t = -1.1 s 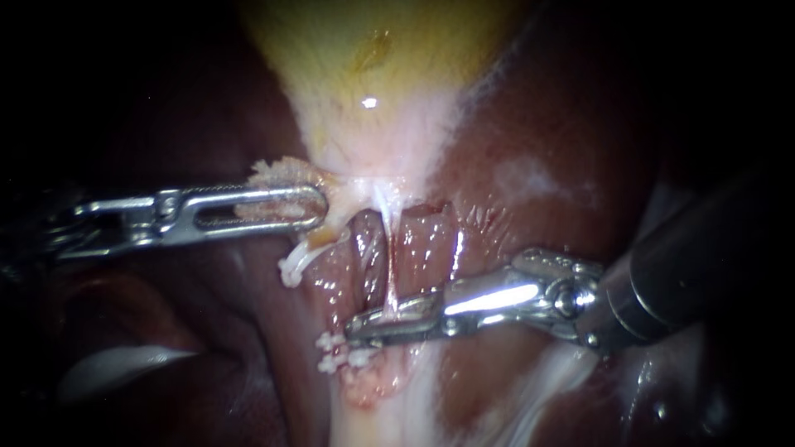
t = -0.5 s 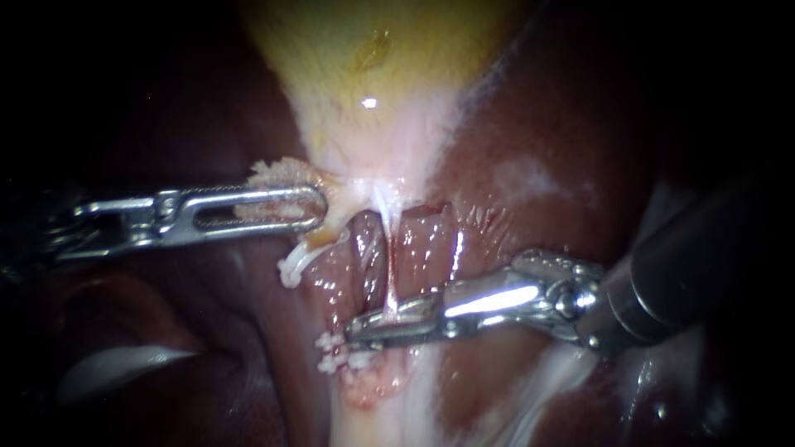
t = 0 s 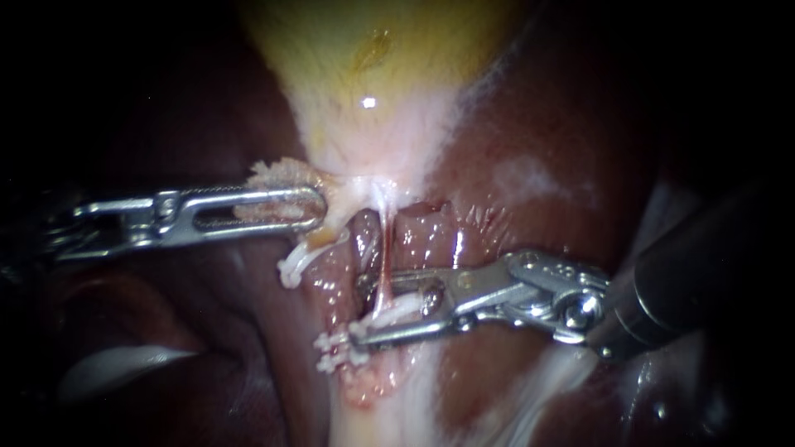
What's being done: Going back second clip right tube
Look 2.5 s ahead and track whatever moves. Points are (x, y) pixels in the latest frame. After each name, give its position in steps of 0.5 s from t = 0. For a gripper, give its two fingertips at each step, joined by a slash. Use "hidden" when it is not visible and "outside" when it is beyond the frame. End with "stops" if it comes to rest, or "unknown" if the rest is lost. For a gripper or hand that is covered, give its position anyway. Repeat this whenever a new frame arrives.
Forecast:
white surgical clip: (393, 314) (389, 332) (395, 308) (397, 300) stops
duct stump with white clip: (304, 211) (304, 212) (305, 213) (306, 215) (306, 215) (325, 222)
left gripper: (323, 197)/(327, 210) (323, 197)/(327, 210) (324, 199)/(328, 212) (324, 201)/(328, 213) (324, 201)/(328, 214) (345, 209)/(349, 220)
right gripper: (360, 283)/(353, 344) (358, 308)/(358, 374) (372, 274)/(373, 339) (420, 250)/(420, 317) (474, 227)/(477, 304) (487, 222)/(491, 302)

